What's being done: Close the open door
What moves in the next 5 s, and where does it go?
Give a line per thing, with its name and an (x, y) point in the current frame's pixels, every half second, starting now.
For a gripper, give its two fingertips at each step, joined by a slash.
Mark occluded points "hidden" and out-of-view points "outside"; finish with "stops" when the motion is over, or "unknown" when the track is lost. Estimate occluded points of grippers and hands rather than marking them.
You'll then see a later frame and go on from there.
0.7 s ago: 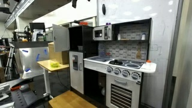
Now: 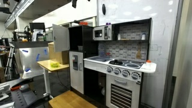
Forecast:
black robot gripper: (74, 8)/(89, 1) (74, 8)/(89, 1) (74, 8)/(89, 2) (73, 12)/(87, 7) (70, 14)/(83, 13) (66, 8)/(79, 10) (63, 9)/(76, 12) (59, 11)/(71, 16) (54, 16)/(65, 20) (55, 16)/(66, 20) (56, 16)/(66, 19)

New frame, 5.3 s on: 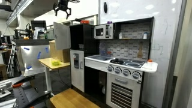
grey toy freezer door: (62, 36) (62, 36) (62, 36) (63, 36) (65, 37) (66, 37) (70, 37) (74, 37) (77, 37) stops
black robot gripper: (56, 16)/(67, 19) (55, 16)/(65, 19) (53, 16)/(64, 20) (56, 19)/(66, 21) (58, 22)/(69, 23) (61, 25)/(72, 25) (68, 26)/(77, 24) (74, 27)/(81, 24) (78, 28)/(83, 24) (77, 27)/(83, 24) (77, 26)/(83, 24)

